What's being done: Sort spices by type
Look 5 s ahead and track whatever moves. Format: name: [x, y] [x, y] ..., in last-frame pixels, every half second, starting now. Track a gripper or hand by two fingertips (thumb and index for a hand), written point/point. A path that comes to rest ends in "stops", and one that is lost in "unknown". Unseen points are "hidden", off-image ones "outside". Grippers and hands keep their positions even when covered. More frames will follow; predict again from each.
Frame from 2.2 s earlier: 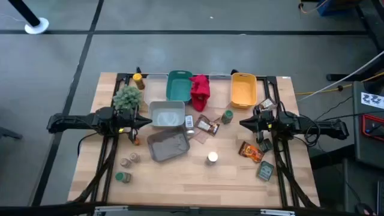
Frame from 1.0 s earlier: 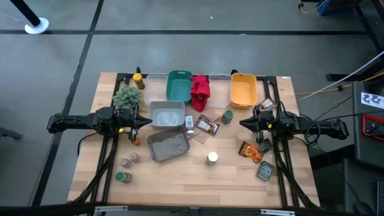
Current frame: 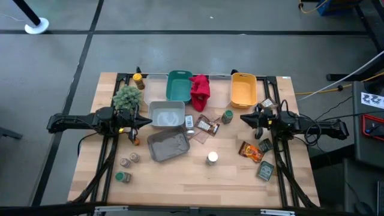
green-lidded spice jar: [227, 117] [227, 117] [227, 117] [227, 117] [227, 117] [227, 117] [227, 117] [226, 116] [219, 112] [194, 88] [189, 90]
robot's right gripper: [240, 117]/[240, 116] [241, 117]/[241, 112] [243, 114]/[243, 106] [235, 112]/[238, 103] [228, 116]/[231, 106] [226, 116]/[229, 107] [226, 118]/[229, 109] [226, 119]/[228, 112] [218, 112]/[220, 105] [197, 89]/[199, 80] [186, 81]/[188, 73]

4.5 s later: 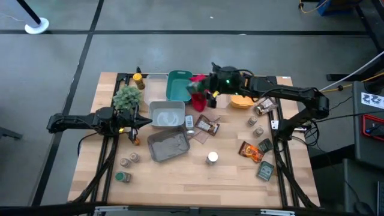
green-lidded spice jar: [194, 88] [189, 90] [185, 92] stops
human hand: outside outside [193, 208]/[199, 200] [193, 208]/[199, 200] [193, 207]/[199, 199] [192, 206]/[198, 197] [195, 207]/[201, 199] [205, 214]/[212, 207] outside outside outside
robot's left gripper: [153, 121]/[153, 121] [153, 121]/[153, 121] [153, 121]/[153, 121] [153, 121]/[153, 121] [153, 121]/[153, 121] [144, 99]/[144, 99] [130, 82]/[131, 83] [120, 63]/[128, 67] [125, 50]/[134, 52] [134, 59]/[141, 61] [138, 67]/[144, 68]
robot's right gripper: [197, 89]/[199, 80] [186, 81]/[188, 73] [185, 90]/[186, 83] [185, 91]/[185, 84] [184, 91]/[186, 83] [183, 85]/[184, 77] [180, 70]/[183, 61] [188, 60]/[192, 50] [194, 76]/[197, 66] [197, 84]/[199, 74] [197, 85]/[199, 74]

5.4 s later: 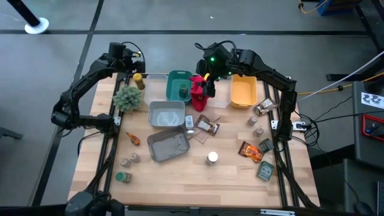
yellow-lidded spice jar: [139, 81] [139, 81] [139, 81] [139, 81] [139, 81] [139, 81] [139, 81] [139, 81] [139, 79] [145, 78] [155, 82]
robot's left gripper: [138, 66]/[144, 67] [138, 68]/[145, 69] [137, 70]/[145, 72] [136, 72]/[145, 76] [135, 72]/[144, 77] [134, 72]/[143, 76] [135, 75]/[143, 79] [135, 79]/[142, 82] [136, 78]/[142, 81] [142, 71]/[148, 75] [157, 80]/[161, 84]
robot's right gripper: [197, 85]/[199, 74] [198, 85]/[199, 75] [200, 87]/[201, 76] [204, 89]/[206, 79] [205, 89]/[206, 78] [205, 89]/[207, 79] [206, 90]/[208, 79] [206, 90]/[208, 79] [212, 91]/[213, 81] [229, 89]/[232, 79] [228, 102]/[232, 94]

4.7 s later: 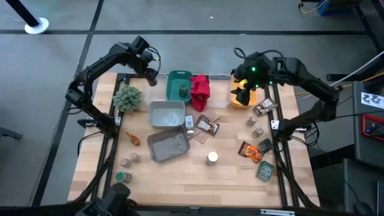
yellow-lidded spice jar: [150, 78] [158, 85] [159, 87] [160, 89] [161, 90] [159, 87] [158, 85] [158, 87] [157, 91] stops
robot's left gripper: [149, 75]/[154, 78] [157, 81]/[162, 85] [159, 85]/[164, 89] [160, 85]/[165, 90] [157, 86]/[162, 91] [156, 82]/[162, 88] [155, 78]/[160, 84] [158, 80]/[163, 85] [155, 88]/[161, 94] stops
robot's right gripper: [231, 92]/[235, 83] [224, 111]/[227, 102] [216, 116]/[219, 109] [210, 118]/[213, 111] [207, 118]/[210, 111] [204, 117]/[207, 110] stops

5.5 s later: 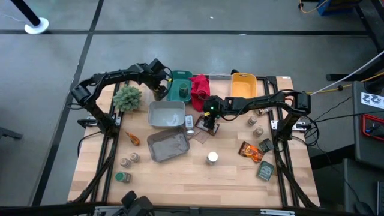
robot's left gripper: [158, 86]/[164, 91] [161, 83]/[166, 88] [161, 80]/[166, 86] [160, 79]/[165, 85] [162, 74]/[167, 80] stops
robot's right gripper: [203, 118]/[206, 111] [203, 118]/[206, 111] [203, 119]/[207, 112] [204, 121]/[208, 114] [204, 121]/[206, 118] [203, 121]/[204, 120] [203, 122]/[204, 120] [202, 126]/[204, 121] [204, 123]/[204, 122] [202, 122]/[202, 120] [201, 126]/[202, 120]

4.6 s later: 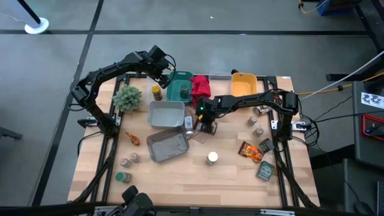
robot's right gripper: [202, 122]/[202, 120] [201, 127]/[202, 120] [204, 124]/[204, 115] [201, 130]/[199, 122] [201, 131]/[200, 124] [200, 128]/[200, 127] [203, 131]/[202, 124] [208, 133]/[208, 125] [208, 134]/[208, 130] [207, 130]/[207, 129] [206, 118]/[206, 117]

